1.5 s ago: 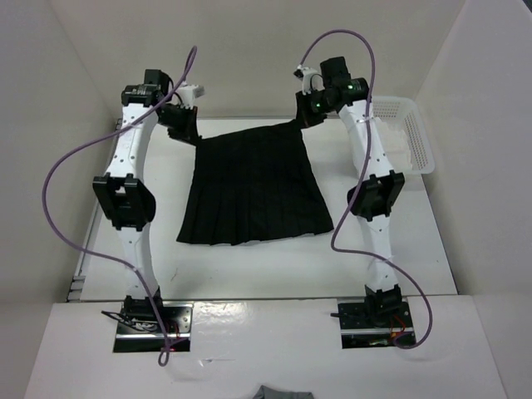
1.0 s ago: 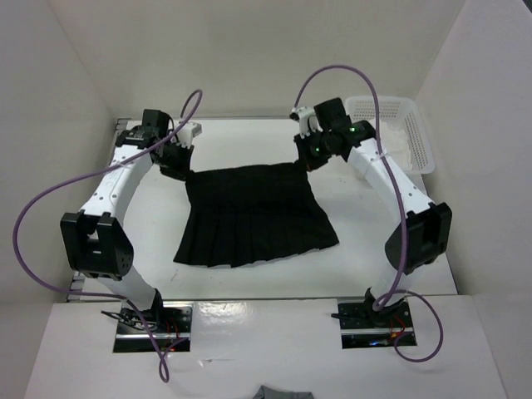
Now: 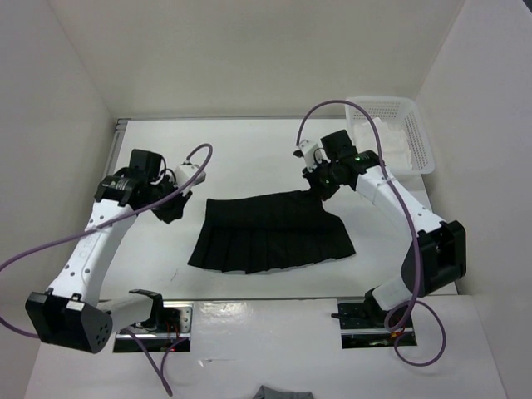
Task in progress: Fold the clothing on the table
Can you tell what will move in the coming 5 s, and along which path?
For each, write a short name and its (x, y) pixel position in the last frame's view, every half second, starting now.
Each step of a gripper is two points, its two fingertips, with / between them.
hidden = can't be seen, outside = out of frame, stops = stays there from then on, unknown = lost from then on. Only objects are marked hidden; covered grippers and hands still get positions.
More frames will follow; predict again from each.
black pleated skirt: (271, 234) (273, 239) (275, 244) (277, 249) (277, 249) (272, 243) (262, 232) (253, 222) (245, 214) (241, 211) (241, 213)
robot's left gripper: (178, 212)/(182, 216) (171, 218)/(176, 224) (159, 214)/(174, 228) (184, 202)/(203, 219) (202, 208)/(218, 225) (218, 209)/(230, 226) (228, 217)/(228, 217) (202, 200)/(202, 200) (191, 201)/(191, 201) (190, 206)/(190, 206) (191, 208)/(191, 208)
robot's right gripper: (314, 196)/(314, 196) (307, 232)/(307, 230) (316, 254)/(321, 228) (303, 231)/(319, 210) (308, 214)/(328, 194) (311, 210)/(331, 191) (313, 205)/(334, 186) (310, 207)/(331, 189) (298, 213)/(308, 205) (294, 194)/(311, 184) (297, 195)/(314, 187)

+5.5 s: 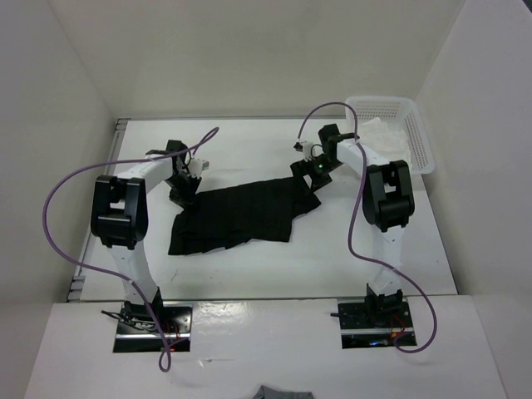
black pleated skirt: (242, 214) (242, 214) (242, 214) (243, 215) (243, 215) (243, 215) (242, 216) (239, 216) (232, 218) (225, 222) (227, 225)
robot's right gripper: (295, 198)/(311, 192) (294, 199)/(308, 193) (287, 203)/(297, 199) (296, 194)/(313, 187) (297, 197)/(314, 191) (292, 199)/(309, 193) (297, 200)/(299, 199) (292, 194)/(292, 194) (264, 185)/(264, 185) (222, 196)/(222, 196) (195, 206)/(195, 206)

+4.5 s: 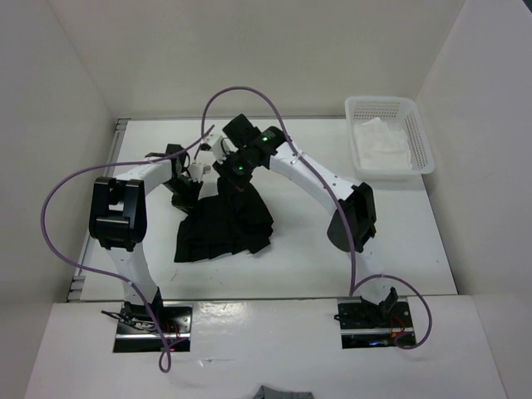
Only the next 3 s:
robot's left gripper: (196, 217)/(196, 217) (198, 217)/(198, 217) (197, 216)/(203, 217) (176, 207)/(193, 207) (142, 182)/(167, 185) (112, 192)/(146, 191) (112, 199)/(145, 197)
robot's right gripper: (228, 194)/(228, 194) (196, 206)/(196, 206) (185, 221)/(193, 202) (189, 220)/(194, 190) (317, 155)/(345, 143) (379, 171)/(413, 173) (393, 178)/(428, 182)

